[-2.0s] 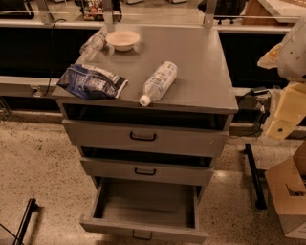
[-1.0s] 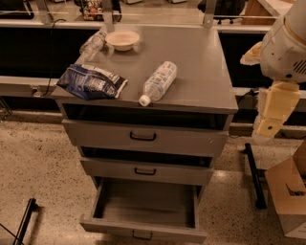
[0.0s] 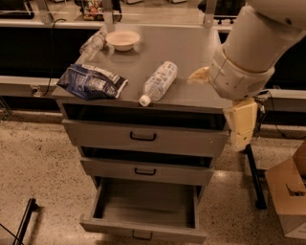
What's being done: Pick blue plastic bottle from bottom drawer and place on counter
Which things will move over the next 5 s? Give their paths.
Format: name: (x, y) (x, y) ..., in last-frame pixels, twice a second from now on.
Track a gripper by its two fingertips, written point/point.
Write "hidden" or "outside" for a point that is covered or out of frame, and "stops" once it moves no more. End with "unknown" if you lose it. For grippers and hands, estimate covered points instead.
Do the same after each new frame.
clear plastic bottle with blue-and-white label: (159, 83) (159, 83) (159, 83) (159, 83) (159, 83) (159, 83) (159, 83) (159, 83) (159, 83) (168, 87) (171, 89)
gripper with yellow fingers: (188, 81)/(238, 150) (172, 81)/(229, 141) (156, 81)/(219, 131) (140, 81)/(208, 119) (125, 82)/(192, 101) (122, 73)/(187, 91) (123, 65)/(185, 82) (130, 63)/(188, 79) (140, 63)/(196, 78) (158, 75)/(191, 83) (164, 80)/(188, 87)

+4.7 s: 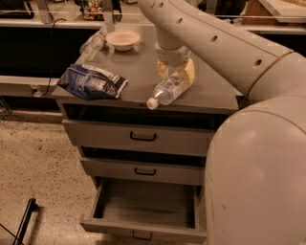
clear plastic bottle with blue-and-white label: (171, 89) (171, 89) (170, 90) (170, 91) (167, 93) (169, 98) (171, 103) (172, 111) (172, 124) (172, 137) (177, 149)
gripper with yellow fingers: (164, 79)/(189, 85) (163, 80)/(188, 88) (163, 82)/(186, 91) (162, 83)/(186, 95) (162, 82)/(186, 99) (166, 86)/(188, 107) (170, 91)/(189, 115) (173, 98)/(188, 125) (173, 113)/(183, 141) (174, 126)/(180, 153) (179, 140)/(183, 165)

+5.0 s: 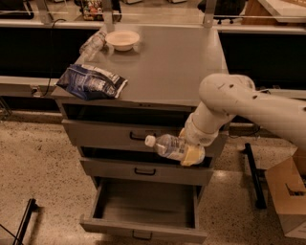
clear plastic bottle with blue-and-white label: (177, 149) (178, 149) (179, 152) (180, 158) (183, 169) (182, 175) (179, 186) (176, 193) (175, 199) (172, 208) (170, 209)
gripper with yellow fingers: (179, 140)/(183, 165) (180, 140)/(182, 164) (180, 144)/(183, 167) (182, 151)/(184, 173) (184, 162)/(185, 183) (183, 167)/(183, 189) (181, 179)/(180, 200) (179, 186)/(178, 207) (178, 192)/(175, 212) (175, 201)/(172, 221) (174, 203)/(170, 222)

